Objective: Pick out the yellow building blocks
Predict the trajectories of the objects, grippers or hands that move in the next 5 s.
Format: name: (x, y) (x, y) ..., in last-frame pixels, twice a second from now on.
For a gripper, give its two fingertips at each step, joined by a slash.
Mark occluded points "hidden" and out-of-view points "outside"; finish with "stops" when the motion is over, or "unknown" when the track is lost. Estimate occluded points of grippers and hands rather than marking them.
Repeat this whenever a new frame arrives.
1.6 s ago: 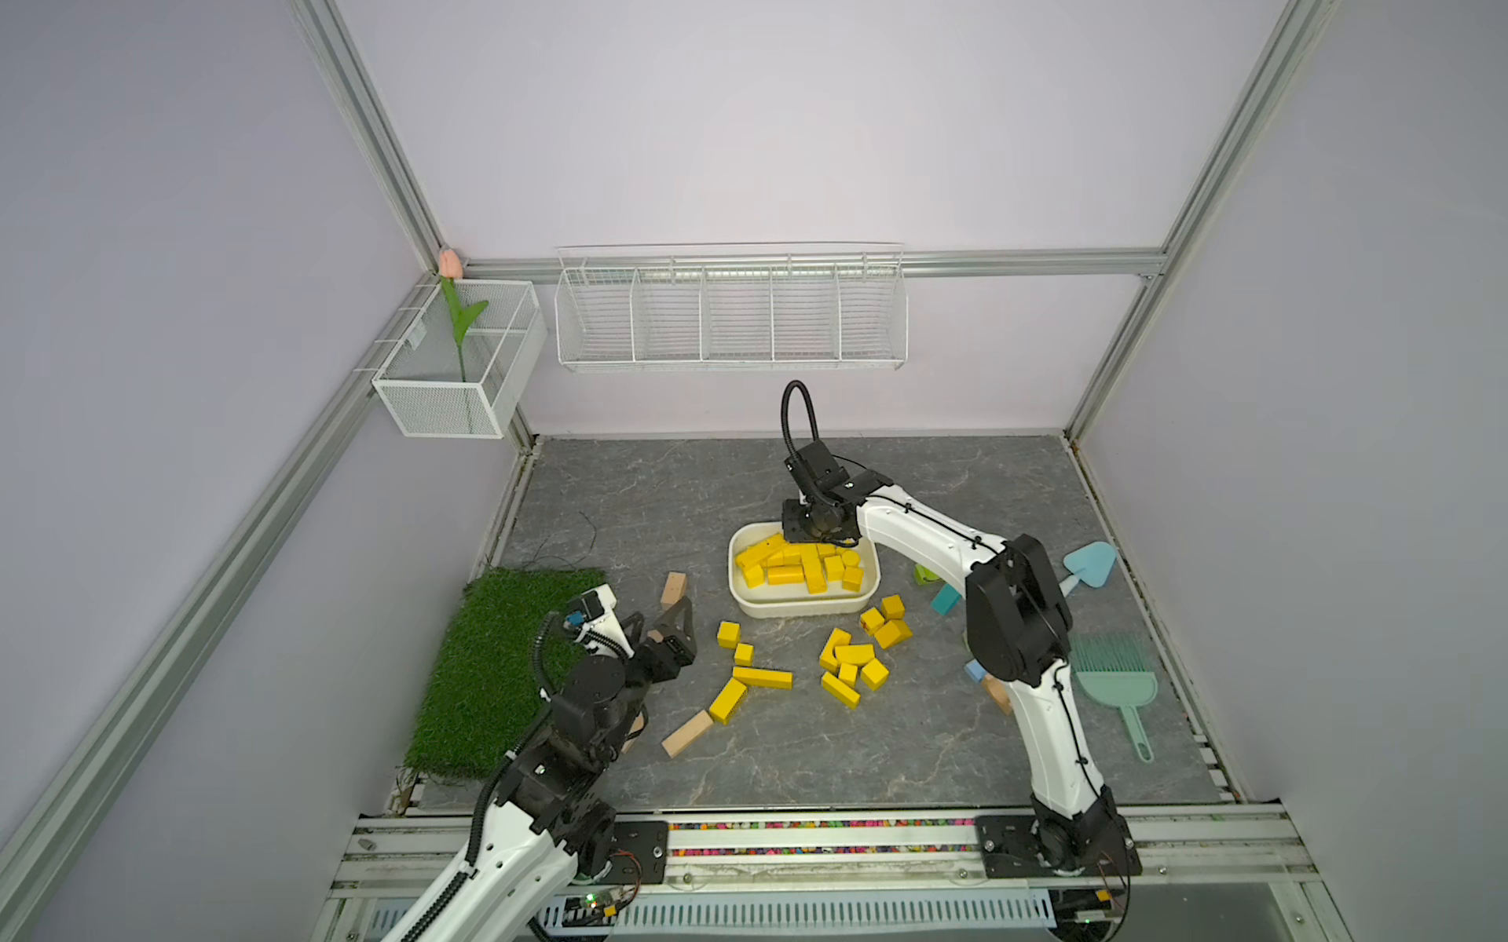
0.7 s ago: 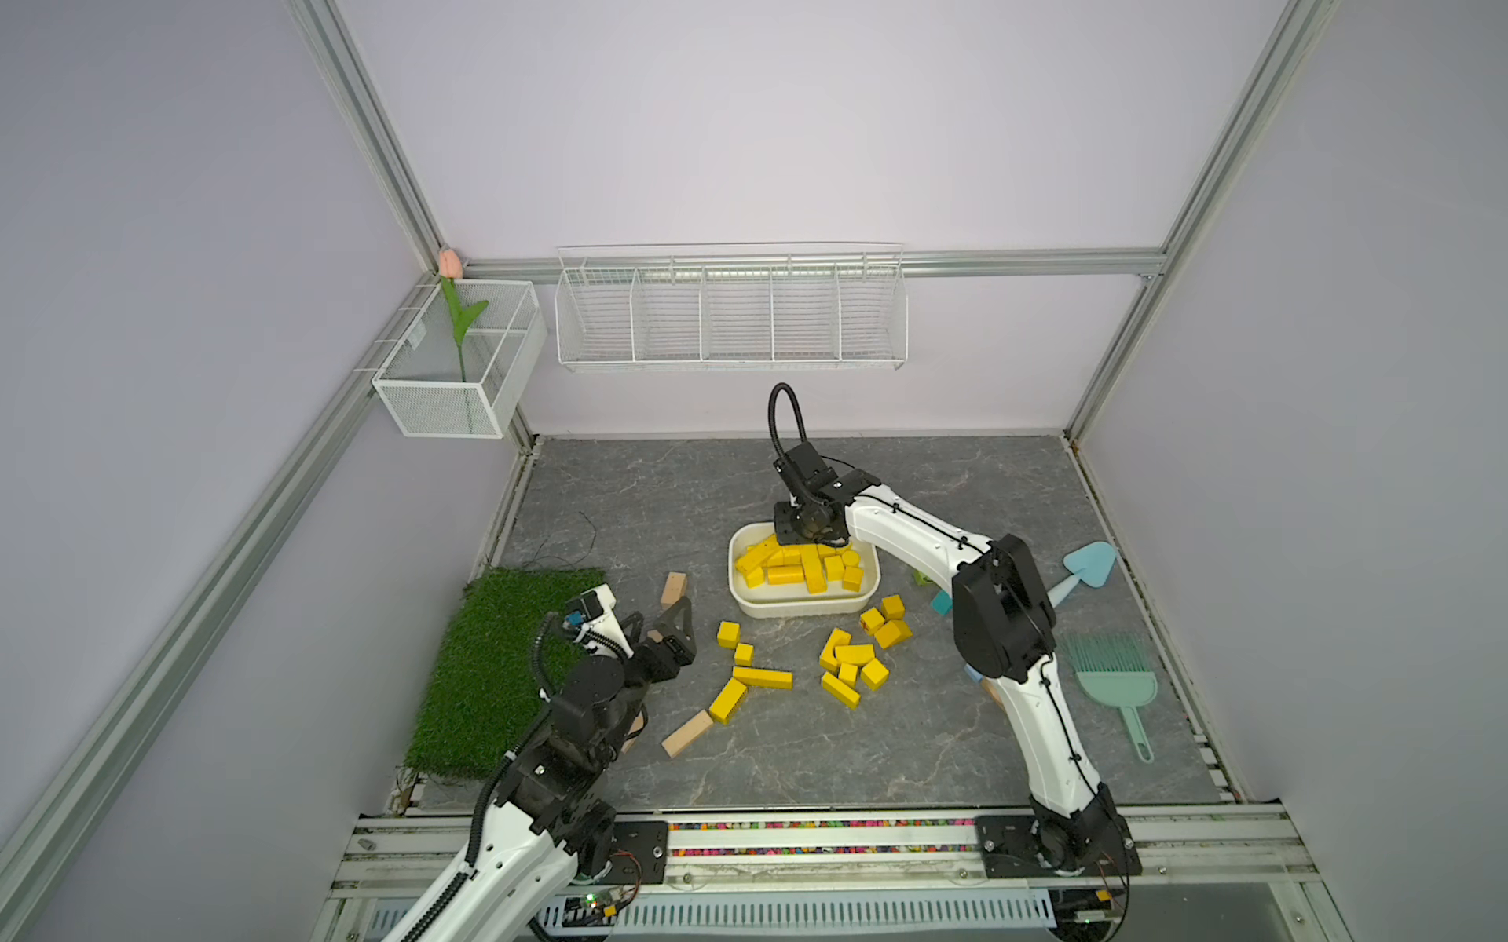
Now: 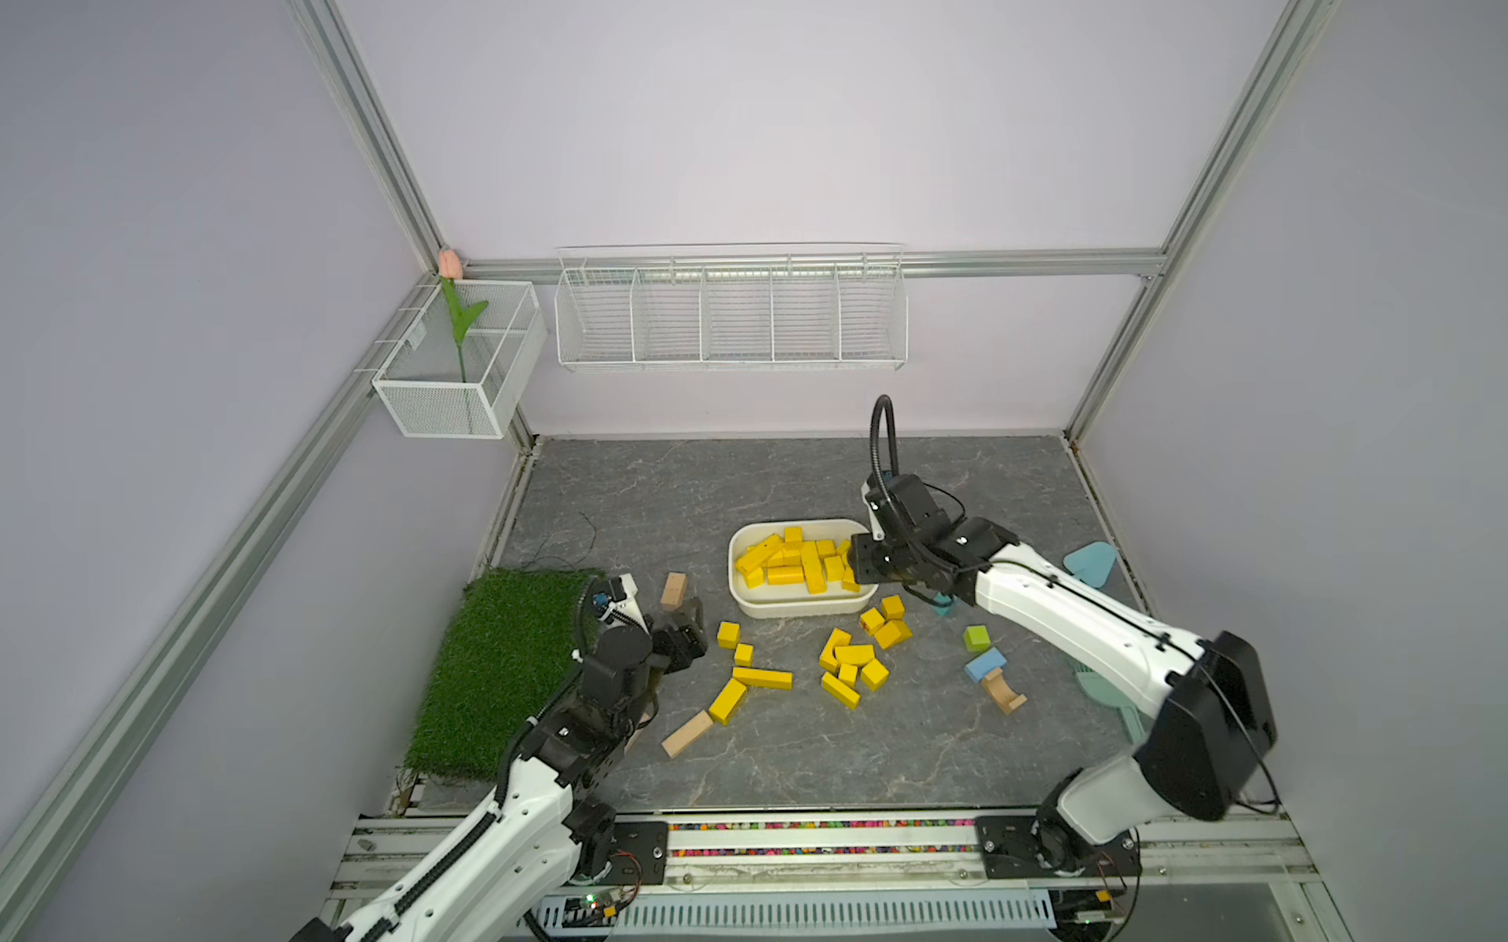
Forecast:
robot's left gripper: (651, 617)/(698, 601) (677, 602)/(717, 590) (686, 616)/(719, 604) (714, 620)/(739, 613) (712, 627)/(740, 620) (716, 629)/(743, 624) (721, 629)/(742, 626) (717, 631)/(745, 627) (723, 633)/(739, 631) (724, 634)/(740, 632) (743, 596)/(760, 594)
robot's right gripper: (851, 556)/(876, 554) (917, 646)/(944, 646) stops

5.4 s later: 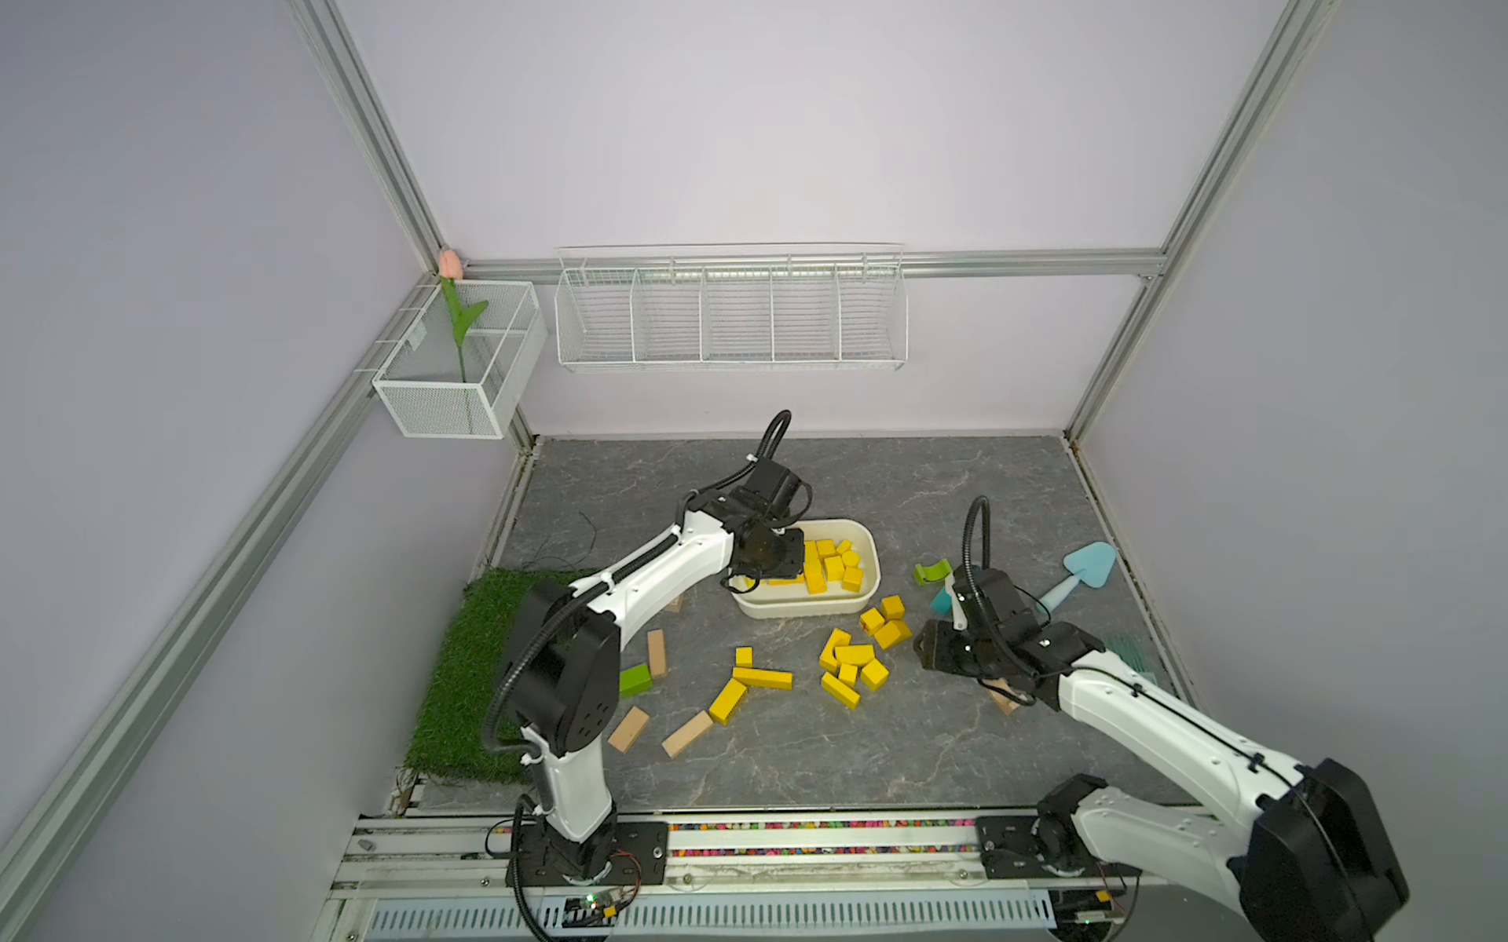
robot's left gripper: (782, 566)/(798, 566) (815, 538)/(831, 538) (818, 535)/(833, 535) (814, 532)/(829, 532) (812, 528)/(830, 529) (811, 523)/(832, 524) (782, 535)/(805, 536) (737, 594)/(759, 595) (706, 602)/(739, 603) (693, 595)/(727, 593) (693, 596)/(726, 593)
robot's right gripper: (916, 642)/(945, 647) (915, 642)/(943, 648) (915, 642)/(944, 648) (916, 642)/(945, 649) (915, 642)/(944, 649) (916, 642)/(946, 649) (916, 641)/(946, 648) (914, 647)/(945, 654) (895, 619)/(925, 626) (887, 606)/(917, 612) (881, 601)/(910, 607)

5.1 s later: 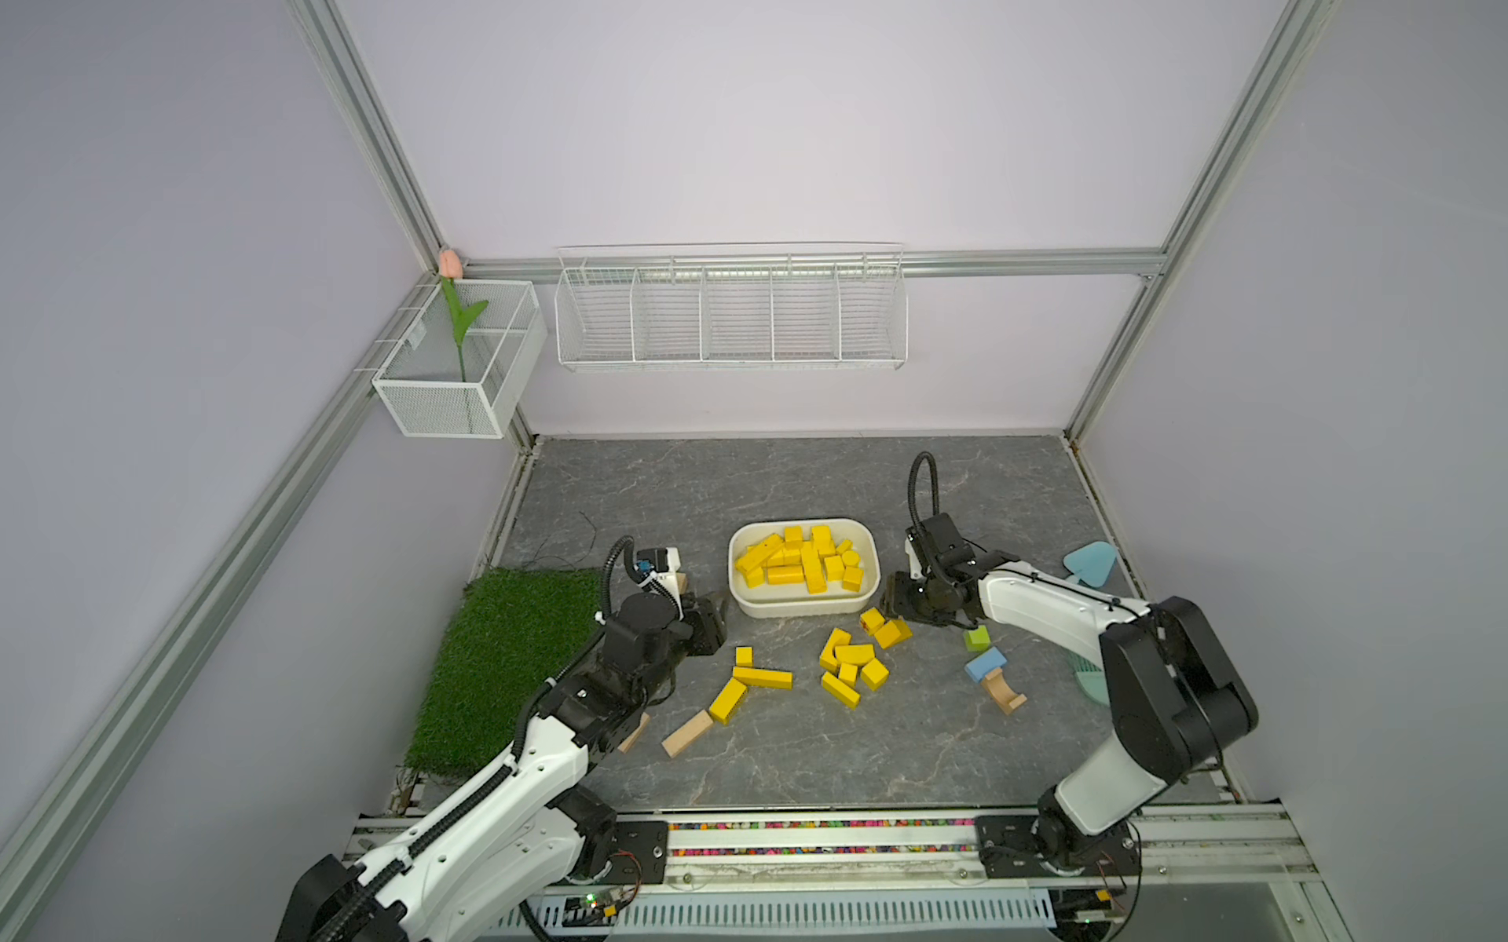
robot's right gripper: (882, 602)/(910, 607) (884, 607)/(908, 612) (889, 608)/(907, 611) (888, 606)/(911, 611) (888, 597)/(911, 601) (886, 596)/(906, 600) (890, 598)/(907, 601) (901, 592)/(918, 595) (882, 549)/(899, 551) (848, 546)/(865, 547) (835, 542)/(851, 543)

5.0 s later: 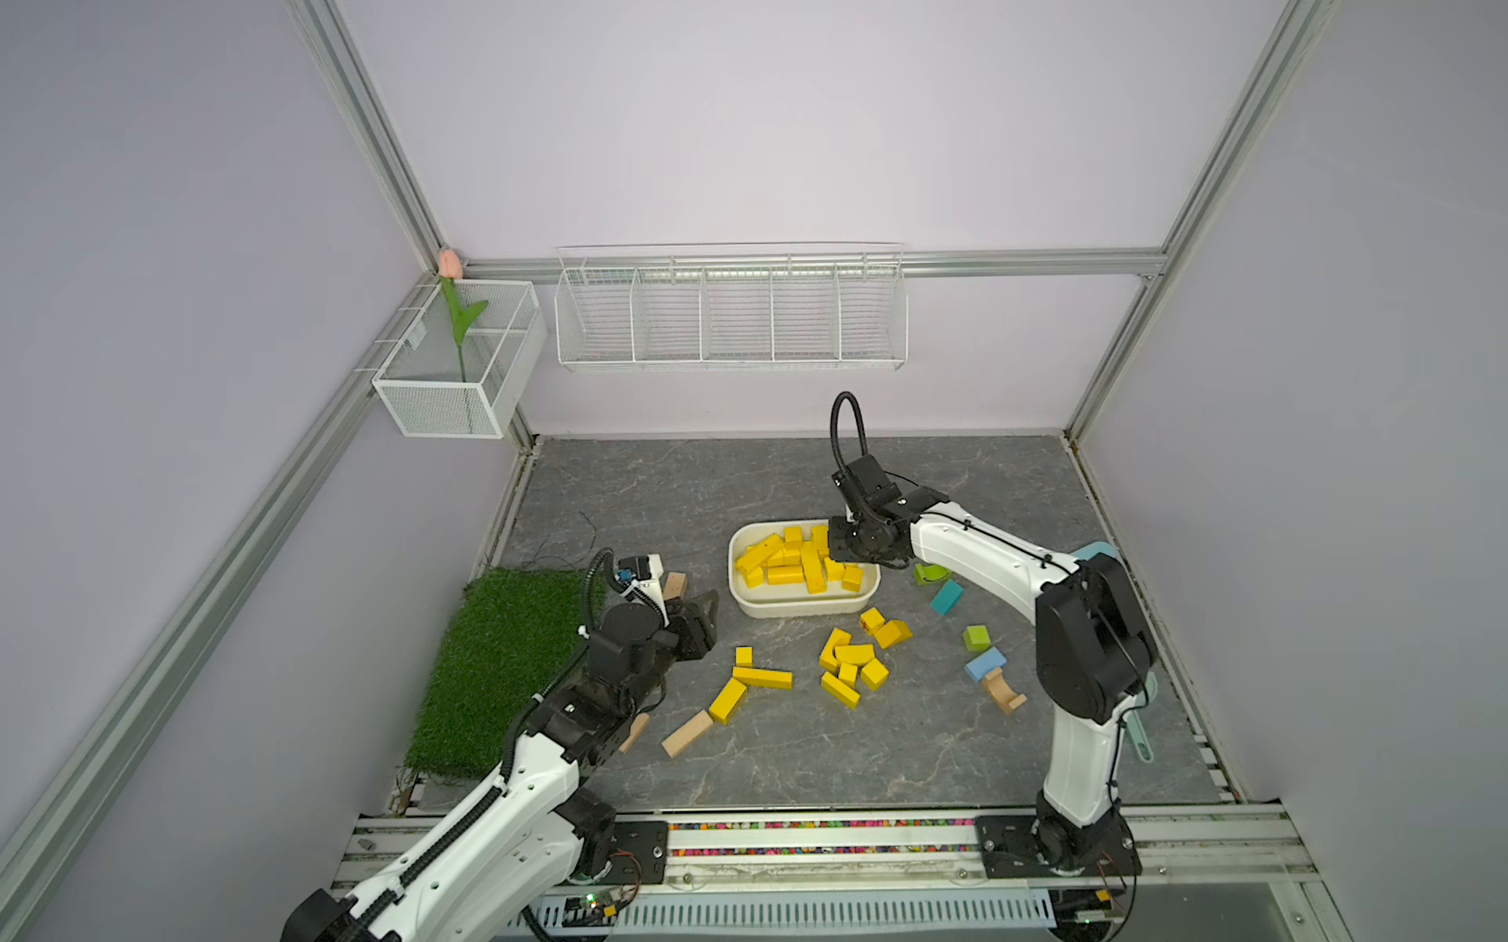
robot's right gripper: (835, 542)/(851, 543) (835, 527)/(850, 528) (836, 526)/(851, 527) (827, 526)/(842, 526) (821, 525)/(836, 526) (816, 523)/(837, 524) (813, 523)/(833, 524) (815, 520)/(835, 522) (866, 547)/(887, 548) (891, 617)/(913, 622) (886, 627)/(907, 636)

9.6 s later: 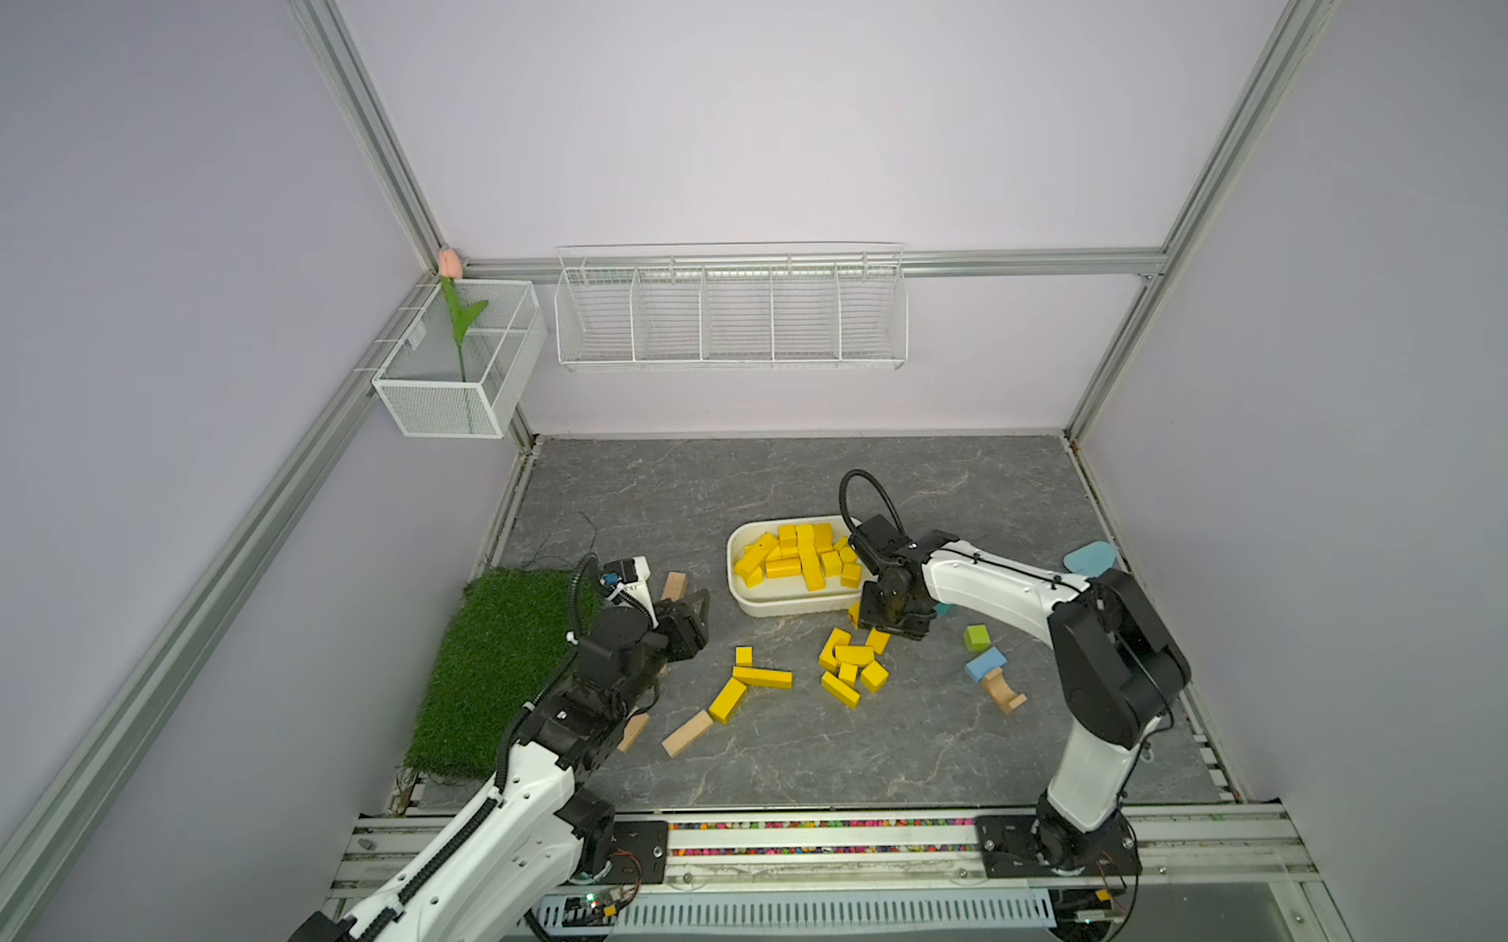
short yellow rectangular block: (879, 636) (882, 612) (885, 587) (888, 563) (871, 552) (853, 542) stops
robot's right gripper: (869, 621)/(899, 628) (875, 625)/(894, 629) (906, 594)/(924, 599) (879, 543)/(896, 545) (841, 532)/(857, 531) (844, 535)/(860, 533) (839, 534)/(854, 532) (833, 528)/(850, 527) (832, 525)/(853, 524) (859, 528)/(880, 528) (870, 604)/(891, 603)

